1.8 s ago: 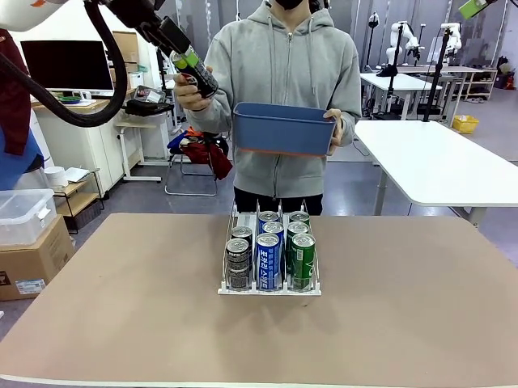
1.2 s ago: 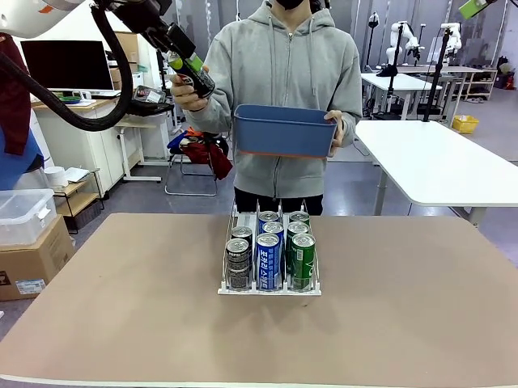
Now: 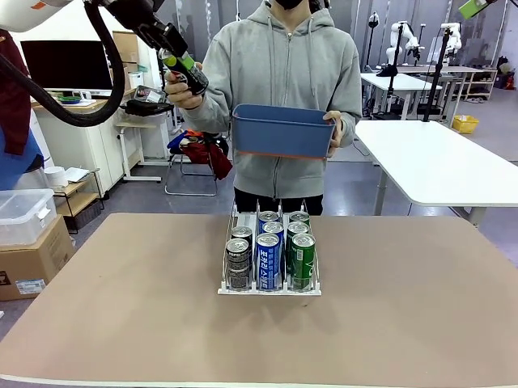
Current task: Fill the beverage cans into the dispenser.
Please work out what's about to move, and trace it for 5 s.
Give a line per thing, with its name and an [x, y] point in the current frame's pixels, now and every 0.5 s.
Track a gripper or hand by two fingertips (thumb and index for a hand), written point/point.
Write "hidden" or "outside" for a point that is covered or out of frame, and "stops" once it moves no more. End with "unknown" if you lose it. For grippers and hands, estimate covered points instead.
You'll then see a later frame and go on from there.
black Pepsi can with lime band: [185, 71] [185, 72] [185, 73] [180, 74] [176, 88] [171, 101] [169, 120] [178, 167] [193, 211] [194, 214] [202, 227]
hand on the left: [199, 65]/[177, 78] [200, 65]/[178, 79] [206, 67]/[187, 87] [227, 101]/[229, 121] [233, 103]/[234, 122] [239, 105]/[238, 124] [244, 106]/[242, 125] stops
robot's left gripper: [188, 66]/[182, 64] [192, 67]/[180, 62] [193, 69]/[180, 64] [185, 70]/[173, 64] [170, 100]/[160, 90] [171, 101]/[161, 92] [178, 113]/[162, 106] [189, 168]/[172, 157] [201, 210]/[187, 195] [202, 210]/[187, 196] [210, 229]/[196, 213]

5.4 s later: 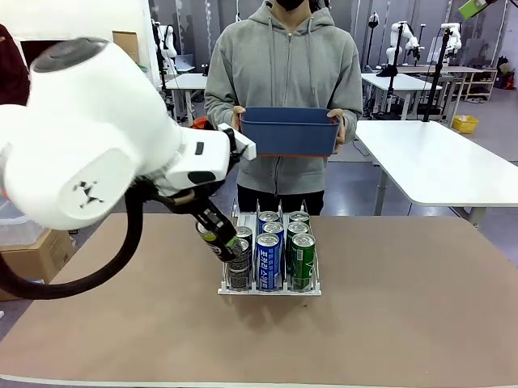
black Pepsi can with lime band: [219, 239] [228, 261] [231, 271] [236, 272] [233, 266] [231, 265] [236, 264] [238, 256] [235, 253] [235, 255] [237, 259]
black soda can: [238, 264] [238, 264] [238, 264] [239, 263] [239, 260] [239, 259] [239, 257] [240, 249] stops
black soda can: [242, 250] [242, 250] [242, 250] [242, 250] [242, 249] [242, 248] [243, 246] [244, 239] stops
robot's left gripper: [229, 240]/[212, 223] [241, 269]/[226, 251] [242, 273]/[227, 255] [245, 275]/[232, 258] [241, 268]/[228, 252] [239, 267]/[226, 252] [243, 268]/[229, 254] [249, 258]/[235, 245] [244, 255]/[230, 243] [243, 258]/[229, 247] [244, 265]/[229, 253]

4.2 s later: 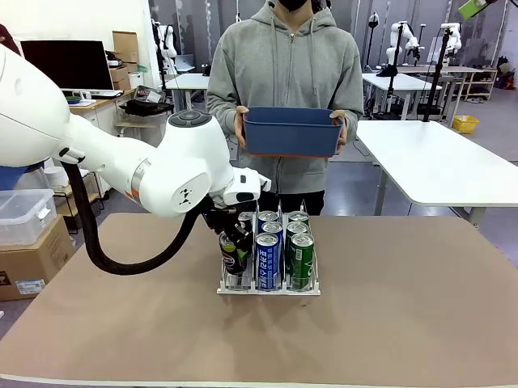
black Pepsi can with lime band: [234, 252] [236, 257] [237, 261] stops
robot's left gripper: [243, 254]/[228, 243] [243, 264]/[228, 253] [245, 265]/[229, 252] [248, 257]/[224, 240] [242, 252]/[216, 233] [243, 253]/[218, 235] [236, 233]/[210, 216] [178, 169]/[160, 159] [141, 96]/[133, 91] [130, 60]/[124, 57] [131, 60]/[124, 57]

